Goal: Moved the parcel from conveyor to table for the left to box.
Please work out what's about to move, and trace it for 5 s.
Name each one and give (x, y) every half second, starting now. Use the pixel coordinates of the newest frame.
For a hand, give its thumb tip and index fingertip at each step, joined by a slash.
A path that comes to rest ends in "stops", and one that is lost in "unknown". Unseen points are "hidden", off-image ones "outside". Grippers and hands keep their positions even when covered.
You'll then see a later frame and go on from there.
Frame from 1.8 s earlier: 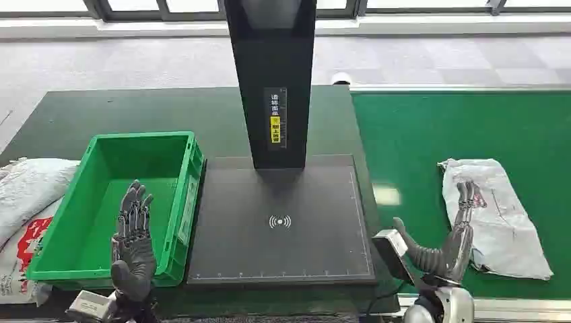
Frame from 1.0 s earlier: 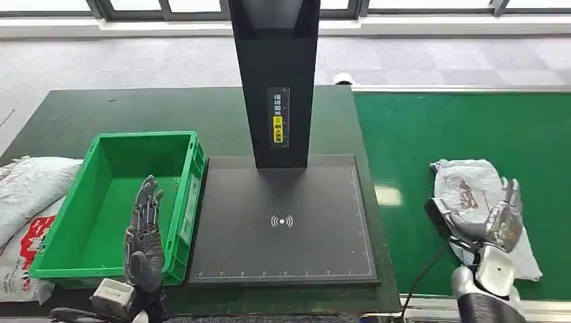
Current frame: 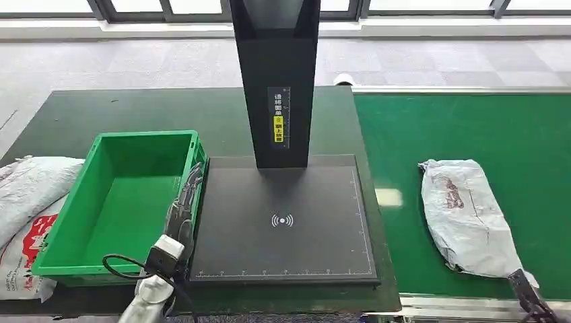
white parcel with dark red mark: (469, 218) (460, 217) (454, 217) (447, 217) (440, 216) (432, 216) (426, 216) (417, 215) (410, 213) (403, 210) (397, 208)
white parcel with red print: hidden hidden hidden hidden hidden (568, 182) (566, 187) (563, 192) (560, 197) (557, 203) (555, 209)
left robot hand: (188, 223)/(200, 163) (186, 224)/(197, 166) (187, 224)/(199, 166) (188, 224)/(200, 166) (191, 220)/(203, 162) (194, 214)/(205, 157) (193, 210)/(203, 156) (192, 205)/(201, 153) stops
right robot hand: (532, 281)/(570, 286) (521, 266)/(570, 275) (531, 263)/(570, 266) (542, 260)/(570, 258) (517, 264)/(547, 250) (476, 272)/(516, 245) (469, 268)/(507, 243) (448, 258)/(479, 231) (427, 245)/(453, 221) (405, 230)/(428, 214) (383, 215)/(402, 207)

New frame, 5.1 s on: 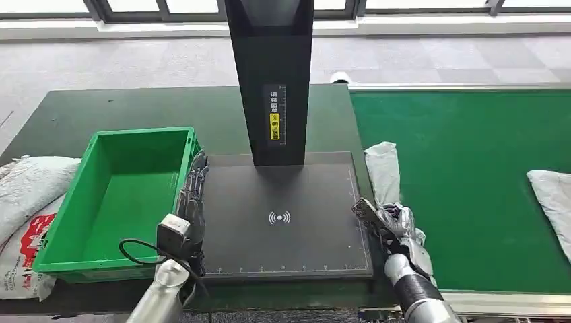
white parcel with dark red mark: (395, 207) (405, 186) (412, 167) (375, 162) (287, 206) (251, 223) (252, 227) (250, 232) (249, 230) (253, 228) (253, 223)
white parcel with red print: (554, 210) (552, 214) (550, 219) (546, 224) (543, 227) (541, 229) (537, 230) (533, 231) (528, 232) (524, 233) (519, 232)
left robot hand: (195, 203)/(203, 153) (194, 212)/(203, 158) (194, 219)/(203, 161) (197, 216)/(205, 156) (202, 211)/(201, 148) (205, 211)/(202, 146) (202, 214)/(197, 146) (247, 253)/(238, 183) (265, 287)/(282, 237) (275, 288)/(287, 245) (273, 270)/(268, 240)
right robot hand: (378, 212)/(397, 205) (413, 205)/(430, 199) (440, 199)/(457, 193) (396, 186)/(411, 181) (294, 208)/(307, 200) (252, 221)/(257, 206) (278, 234)/(287, 190) (310, 242)/(363, 170) (314, 244)/(368, 168) (322, 254)/(381, 172) (331, 260)/(391, 178)

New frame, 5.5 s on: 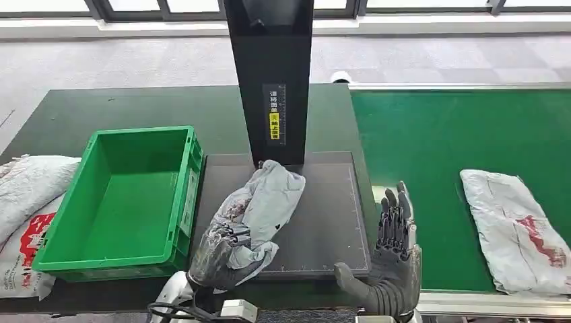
white parcel with dark red mark: (252, 219) (208, 195) (163, 171) (154, 176) (154, 184) (161, 194) stops
white parcel with red print: (515, 232) (509, 232) (504, 233) (497, 233) (489, 233) (483, 232) (476, 232) (469, 232) (462, 231) (456, 229) (449, 227)
left robot hand: (270, 252)/(249, 235) (223, 214)/(196, 205) (176, 176)/(143, 175) (166, 173)/(137, 168) (160, 176)/(128, 153) (140, 195)/(92, 155) (131, 235)/(68, 162) (138, 247)/(61, 166) (162, 227)/(76, 164) (170, 221)/(85, 163) (179, 214)/(95, 161)
right robot hand: (339, 266)/(401, 183) (334, 266)/(394, 181) (328, 266)/(387, 178) (322, 261)/(378, 175) (322, 251)/(379, 171) (344, 238)/(405, 178) (392, 245)/(459, 210) (431, 259)/(495, 238) (447, 272)/(497, 252) (450, 271)/(487, 257) (453, 270)/(477, 261)

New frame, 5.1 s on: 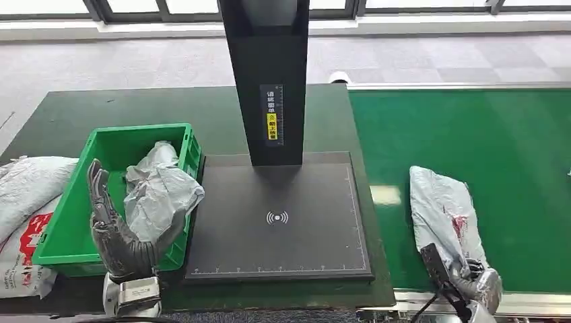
white parcel with red print: (448, 227) (466, 183) (364, 168) (301, 191) (296, 192) (291, 197) (271, 216) (273, 216) (275, 215) (276, 212) (276, 210)
white parcel with black lettering: hidden (567, 172) (565, 178) (563, 181) (561, 186) (558, 190) (555, 195) (553, 200) (550, 204) (548, 208) (546, 213)
left robot hand: (181, 212)/(96, 161) (178, 217)/(92, 166) (171, 213)/(85, 166) (166, 224)/(92, 162) (140, 240)/(94, 163) (137, 241)/(97, 163) (148, 222)/(110, 160) (173, 227)/(144, 166) (267, 258)/(254, 190) (283, 252)/(281, 198) (298, 246)/(308, 206)
right robot hand: (453, 269)/(475, 262) (483, 237)/(505, 234) (406, 221)/(426, 210) (344, 223)/(355, 208) (340, 223)/(352, 211) (337, 227)/(351, 207) (326, 241)/(347, 193) (324, 240)/(347, 194) (322, 243)/(343, 188) (316, 245)/(334, 183) (311, 246)/(325, 178)

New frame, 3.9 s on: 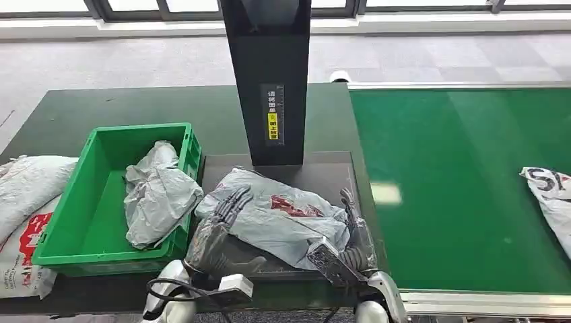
white parcel with red print: (275, 216) (275, 213) (276, 210) (273, 207) (256, 205) (253, 199) (197, 188) (136, 161) (130, 147) (138, 147) (143, 149)
white parcel with black lettering: (551, 203) (548, 208) (546, 212) (544, 216) (541, 219) (539, 221) (537, 223) (534, 224) (531, 225) (529, 226) (525, 227)
left robot hand: (264, 260)/(248, 188) (280, 254)/(275, 197) (295, 248)/(303, 205) (305, 240)/(319, 210) (289, 228)/(290, 201) (281, 222)/(280, 195) (168, 223)/(191, 191) (121, 201)/(109, 170) (143, 179)/(103, 153) (147, 169)/(114, 147) (149, 162)/(122, 150)
right robot hand: (323, 243)/(345, 189) (318, 244)/(336, 184) (312, 246)/(327, 179) (317, 250)/(337, 176) (361, 264)/(425, 181) (386, 273)/(477, 182) (381, 270)/(467, 180) (365, 264)/(445, 175) (350, 263)/(427, 173) (340, 263)/(414, 174) (328, 263)/(398, 175)

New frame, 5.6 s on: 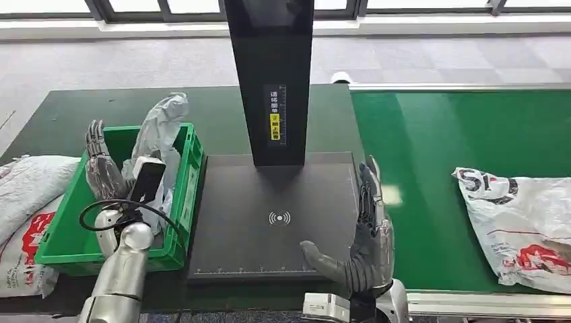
white parcel with red print: (157, 153) (163, 156) (168, 158) (174, 161) stops
white parcel with black lettering: (521, 228) (518, 229) (514, 230) (511, 230) (503, 224) (495, 217) (479, 205) (418, 175) (327, 176) (301, 188) (285, 195)
left robot hand: (156, 153)/(100, 121) (128, 181)/(91, 133) (100, 208)/(83, 145) (71, 235)/(74, 156) (84, 227)/(86, 153) (97, 219)/(99, 149) (107, 215)/(108, 148) (109, 221)/(107, 153) (113, 218)/(113, 152) (123, 216)/(123, 152) (128, 215)/(129, 152)
right robot hand: (304, 244)/(364, 164) (349, 243)/(411, 183) (393, 242)/(459, 202) (437, 241)/(506, 221) (448, 239)/(501, 224) (459, 238)/(496, 227) (467, 230)/(491, 224) (452, 204)/(473, 202) (383, 208)/(408, 199) (333, 214)/(352, 186) (303, 217)/(318, 178)

